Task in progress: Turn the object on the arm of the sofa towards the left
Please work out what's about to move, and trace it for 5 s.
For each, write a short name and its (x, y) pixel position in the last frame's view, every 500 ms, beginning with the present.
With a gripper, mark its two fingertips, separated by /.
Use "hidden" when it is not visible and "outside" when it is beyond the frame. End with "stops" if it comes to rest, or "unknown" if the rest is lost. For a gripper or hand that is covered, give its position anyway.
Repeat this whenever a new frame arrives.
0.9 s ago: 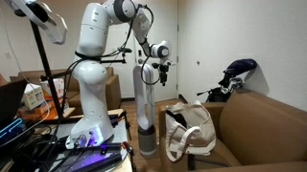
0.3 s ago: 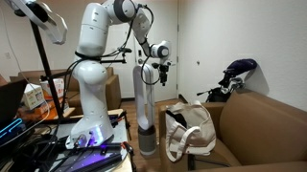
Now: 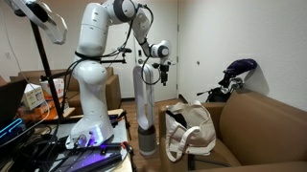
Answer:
gripper: (164, 86)/(162, 83) (173, 82)/(172, 81) (174, 88)/(176, 86) (169, 95)/(172, 93) (168, 102)/(169, 99) (169, 108)/(168, 104) (170, 109)/(169, 106) (172, 107)/(171, 106) (175, 107)/(174, 105) (173, 107)/(171, 105) (173, 107)/(170, 106)

